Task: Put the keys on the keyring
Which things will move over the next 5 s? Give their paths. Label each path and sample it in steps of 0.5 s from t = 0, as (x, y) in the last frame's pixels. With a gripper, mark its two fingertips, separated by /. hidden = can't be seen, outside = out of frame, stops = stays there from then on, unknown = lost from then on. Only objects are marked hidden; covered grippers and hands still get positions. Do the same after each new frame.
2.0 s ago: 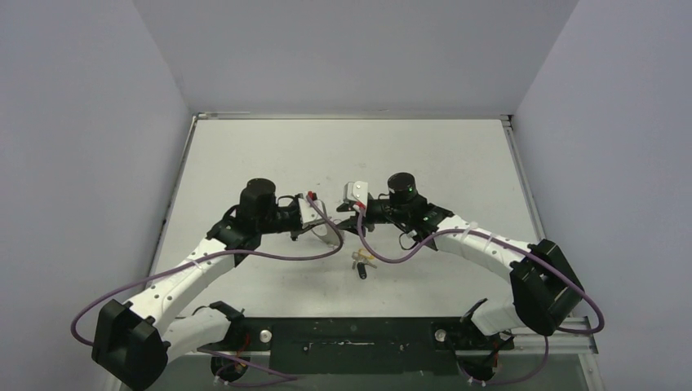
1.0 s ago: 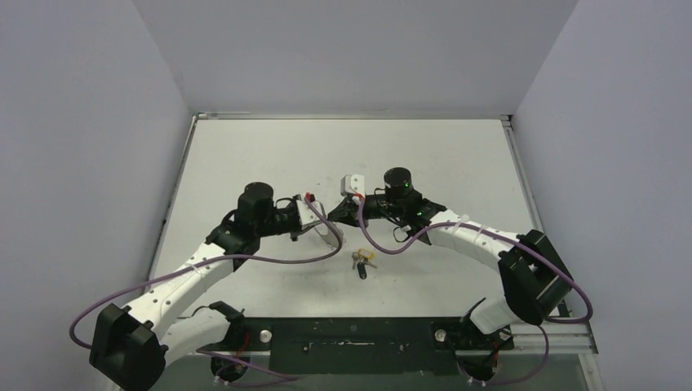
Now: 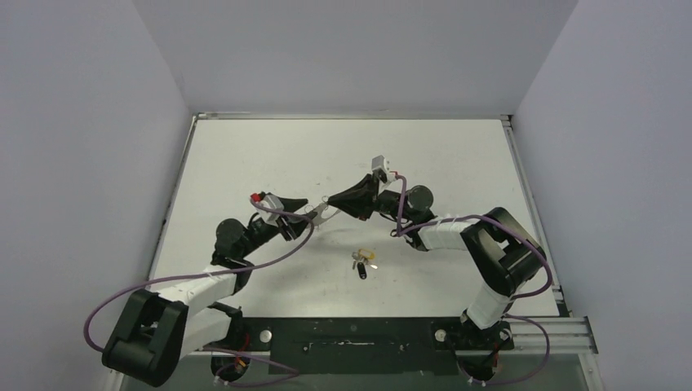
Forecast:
large metal keyring disc: (320, 214) (330, 221) (332, 225) (331, 224) (330, 223) (330, 223) (329, 224) (328, 224) (328, 224) (331, 218) (330, 217)
robot's left gripper: (310, 202)/(317, 210) (308, 195)/(315, 206) (321, 199)/(323, 204) (328, 199)/(331, 206) (317, 197)/(321, 205) (324, 206)/(327, 214) (326, 205)/(327, 208) stops

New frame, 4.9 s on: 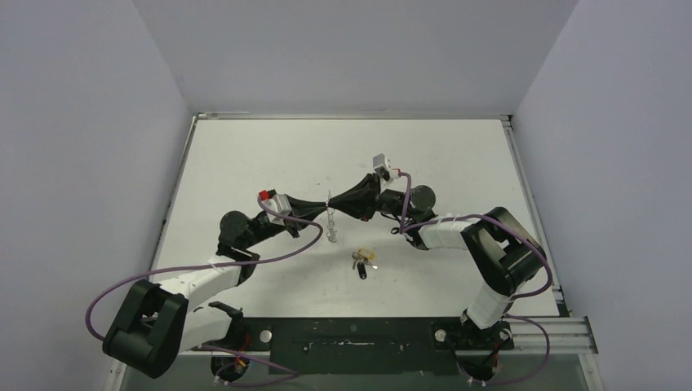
large metal keyring disc: (330, 217) (330, 218) (336, 237) (343, 255) (345, 260) stops
key with black tag: (360, 267) (360, 267) (366, 273) (371, 279) stops
robot's left gripper: (327, 205)/(327, 205) (325, 203)/(325, 203) (323, 205)/(323, 205) (311, 194)/(326, 210) (305, 211)/(320, 209) (304, 229)/(316, 222) (299, 228)/(310, 223) (295, 226)/(307, 220) (303, 231)/(311, 227) (316, 235)/(322, 233) (324, 230)/(327, 228)
robot's right gripper: (328, 204)/(328, 204) (328, 206)/(328, 203) (328, 211)/(329, 202) (350, 207)/(362, 188) (373, 188)/(396, 184) (346, 235)/(364, 228) (331, 227)/(336, 225) (321, 233)/(327, 231) (327, 231)/(338, 227) (336, 230)/(346, 227) (337, 232)/(346, 228)

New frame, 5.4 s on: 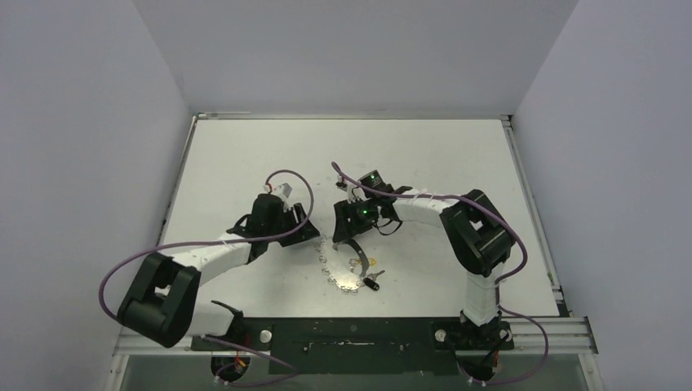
large metal keyring disc: (345, 262) (346, 264) (346, 265) (346, 269) (346, 275) (348, 276) (347, 277) (347, 277) (337, 267) (317, 243) (313, 237)
key with yellow tag: (363, 262) (363, 262) (363, 262) (364, 265) (365, 270) (365, 271) (365, 271) (365, 271) (354, 268) (332, 259) (314, 243)
robot's left gripper: (308, 237)/(318, 233) (316, 258)/(333, 252) (316, 260)/(325, 256) (319, 259)/(319, 259) (316, 265)/(320, 263) (314, 267)/(324, 263) (315, 270)/(324, 264) (322, 268)/(326, 265) (315, 255)/(315, 255) (307, 225)/(307, 225) (311, 220)/(311, 220)
robot's right gripper: (335, 240)/(344, 236) (349, 235)/(361, 232) (354, 232)/(367, 229) (354, 233)/(367, 229) (354, 233)/(367, 230) (354, 233)/(366, 230) (354, 234)/(366, 230) (354, 234)/(366, 231) (352, 234)/(367, 230) (342, 219)/(357, 211) (330, 227)/(338, 208)

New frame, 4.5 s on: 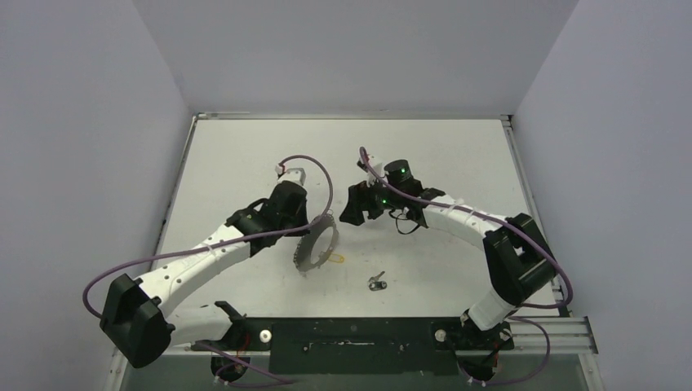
large metal keyring disc: (316, 242) (313, 237) (319, 239) (325, 237) (326, 237) (326, 236) (325, 237) (321, 237) (320, 233) (319, 229) (323, 224)
key with yellow tag: (331, 258) (313, 242) (316, 244) (310, 242) (312, 241) stops
robot's left gripper: (307, 224)/(307, 224) (311, 220)/(311, 220) (319, 225)/(319, 225) (324, 219)/(324, 219) (323, 216)/(323, 216) (324, 220)/(324, 220) (324, 221)/(324, 221) (321, 218)/(321, 218) (322, 213)/(322, 213) (323, 210)/(323, 210) (322, 205)/(322, 205)
robot's right gripper: (340, 219)/(355, 209) (330, 227)/(338, 208) (329, 218)/(334, 204) (331, 221)/(334, 212) (331, 234)/(334, 222) (330, 221)/(336, 207) (329, 225)/(336, 209) (326, 233)/(334, 216) (325, 245)/(340, 222) (325, 233)/(346, 210) (352, 204)/(375, 200)

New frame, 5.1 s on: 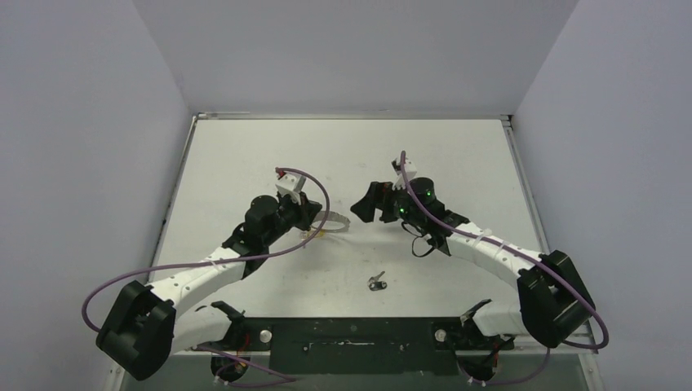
key with yellow tag: (315, 237) (310, 244) (310, 244) (310, 245) (310, 246) (310, 246) (310, 246) (309, 251) hidden hidden (309, 251)
robot's left gripper: (321, 204)/(321, 204) (319, 202)/(319, 202) (319, 202)/(319, 202) (317, 202)/(317, 202) (314, 201)/(320, 202) (305, 193)/(320, 200) (317, 198)/(326, 209) (342, 211)/(347, 227) (346, 213)/(349, 224) (342, 202)/(345, 209) (338, 201)/(345, 217)
robot's right gripper: (352, 208)/(374, 205) (347, 213)/(364, 212) (333, 205)/(339, 208) (328, 194)/(329, 195) (329, 194)/(329, 194) (339, 196)/(339, 196) (347, 201)/(347, 201) (354, 216)/(354, 216) (350, 205)/(350, 205) stops

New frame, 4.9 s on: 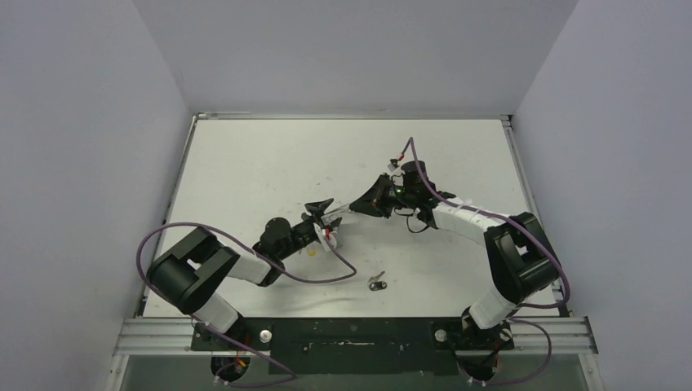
large metal keyring disc: (333, 218) (335, 222) (337, 225) (337, 225) (335, 223) (332, 218) (328, 228) (331, 239) (332, 243) stops
robot's left gripper: (336, 201)/(342, 216) (345, 209)/(349, 224) (351, 208)/(353, 216) (351, 199)/(355, 209) (354, 204)/(354, 204) (349, 204)/(349, 204) (345, 218)/(345, 218) (343, 234)/(343, 234) (344, 238)/(344, 238) stops
robot's right gripper: (351, 207)/(351, 207) (353, 209)/(353, 209) (352, 208)/(352, 208) (352, 207)/(352, 207) (350, 204)/(352, 208) (359, 188)/(370, 204) (355, 207)/(368, 194) (353, 255)/(353, 229) (344, 250)/(343, 238) (342, 247)/(340, 232) (340, 239)/(339, 235)

